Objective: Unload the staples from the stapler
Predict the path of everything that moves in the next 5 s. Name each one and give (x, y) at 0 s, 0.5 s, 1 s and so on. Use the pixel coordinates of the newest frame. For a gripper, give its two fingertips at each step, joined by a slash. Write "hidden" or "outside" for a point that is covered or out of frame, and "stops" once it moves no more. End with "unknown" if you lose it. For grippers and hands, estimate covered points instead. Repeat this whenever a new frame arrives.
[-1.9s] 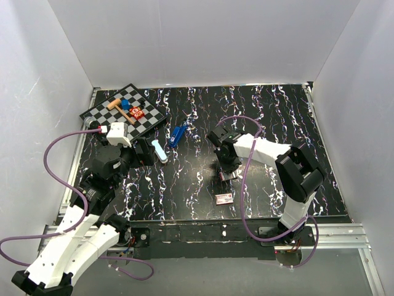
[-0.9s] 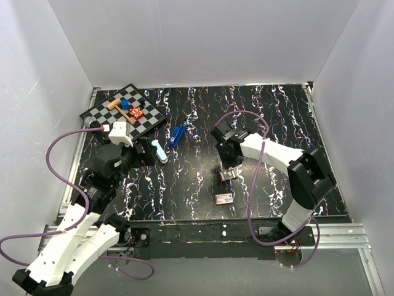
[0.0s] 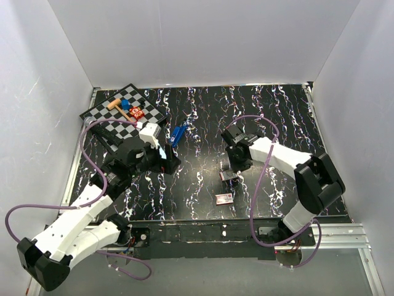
white and red staple box sleeve: (224, 199) (224, 199) (224, 199) (224, 199) (219, 195) (212, 190) (206, 186) stops
robot's left gripper: (163, 157)/(181, 161) (180, 178)/(196, 182) (186, 189)/(197, 191) (184, 189)/(197, 192) (183, 187)/(196, 190) (181, 187)/(194, 190) (178, 186)/(192, 189) (183, 186)/(186, 186) (186, 182)/(186, 182) stops
robot's right gripper: (235, 171)/(241, 170) (237, 189)/(242, 188) (239, 203)/(242, 203) (233, 208)/(238, 207) (228, 205)/(234, 203) (220, 198)/(225, 195) (210, 190)/(216, 187) (230, 170)/(236, 169) (236, 169)/(242, 168) (235, 171)/(240, 170) (234, 171)/(239, 170)

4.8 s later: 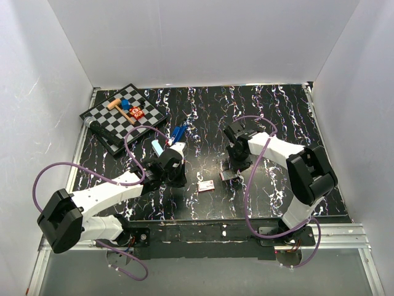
small inner tray of staples: (228, 175) (228, 175) (228, 175) (227, 176) (225, 179) (223, 181) (222, 183) (220, 182) (219, 181) (217, 183) (215, 184)
robot's left gripper: (186, 181)/(186, 181) (186, 181)/(186, 181) (188, 182)/(188, 182) (189, 184)/(189, 184) (191, 185)/(191, 185) (193, 188)/(193, 188) (197, 188)/(197, 188) stops
robot's right gripper: (235, 171)/(240, 171) (234, 172)/(238, 172) (236, 172)/(236, 172) (233, 173)/(233, 173) (231, 176)/(231, 176) (230, 178)/(230, 178) (229, 179)/(229, 179) (228, 179)/(228, 179) (227, 178)/(227, 178) (225, 179)/(225, 179) (221, 182)/(221, 182)

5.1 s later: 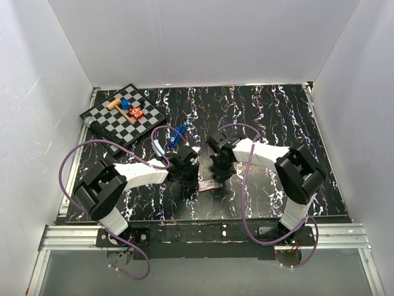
robot's left gripper: (199, 188)/(199, 188) (199, 188)/(199, 188) (199, 188)/(199, 188) (199, 188)/(199, 188) (199, 188)/(199, 188) (199, 188)/(199, 188) (199, 188)/(199, 188) (197, 183)/(197, 183) (183, 168)/(195, 170) (163, 156)/(184, 159) (157, 157)/(178, 160)
robot's right gripper: (220, 182)/(220, 182) (218, 181)/(221, 181) (220, 177)/(224, 177) (224, 179)/(224, 179) (221, 182)/(221, 182) (219, 185)/(219, 185) (215, 185)/(215, 185) (217, 179)/(222, 178) (206, 180)/(225, 176) (197, 183)/(216, 178) (197, 184)/(216, 180)

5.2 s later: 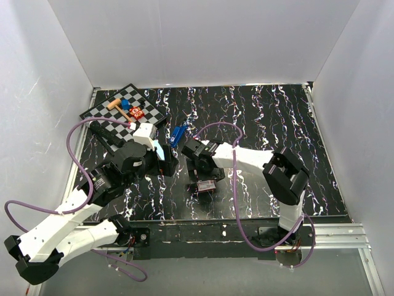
robot's left gripper: (156, 157)/(178, 160) (156, 157)/(178, 160) (156, 156)/(178, 160) (157, 156)/(178, 160) (157, 157)/(179, 161) (156, 156)/(178, 160) (151, 148)/(174, 152) (153, 143)/(176, 147) (159, 134)/(183, 137) (164, 130)/(187, 134) (161, 128)/(185, 133)
robot's right gripper: (196, 184)/(216, 181) (196, 186)/(216, 182) (196, 187)/(216, 183) (197, 187)/(213, 185) (197, 187)/(213, 184) (198, 184)/(217, 182) (205, 168)/(226, 165) (224, 155)/(246, 151) (252, 140)/(278, 141) stops

